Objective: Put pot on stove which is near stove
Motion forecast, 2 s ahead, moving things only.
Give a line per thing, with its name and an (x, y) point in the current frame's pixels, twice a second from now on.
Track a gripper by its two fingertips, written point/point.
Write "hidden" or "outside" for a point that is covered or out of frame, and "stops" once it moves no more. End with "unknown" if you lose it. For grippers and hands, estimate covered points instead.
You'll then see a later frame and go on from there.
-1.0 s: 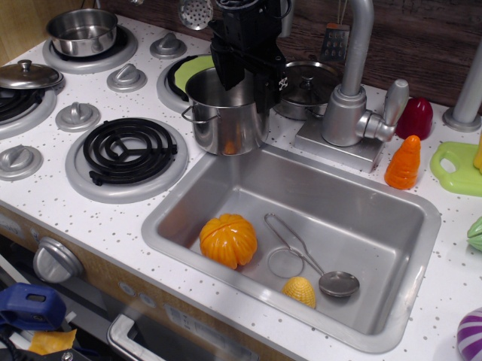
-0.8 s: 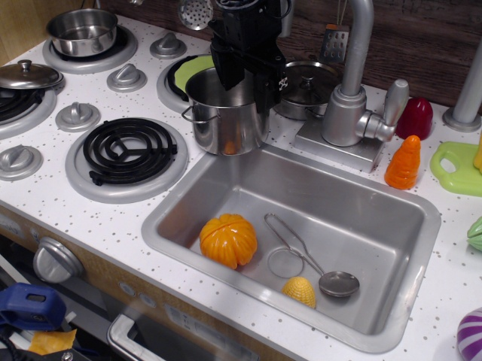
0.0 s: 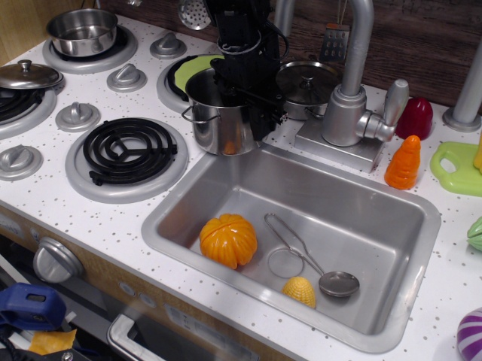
tall steel pot: (228, 111) (217, 102) (197, 85) (155, 90) (125, 117)
black robot gripper: (232, 119)/(258, 140) (235, 122)/(243, 128) (219, 107)/(227, 113) (179, 114)/(185, 120) (149, 136)/(156, 142)

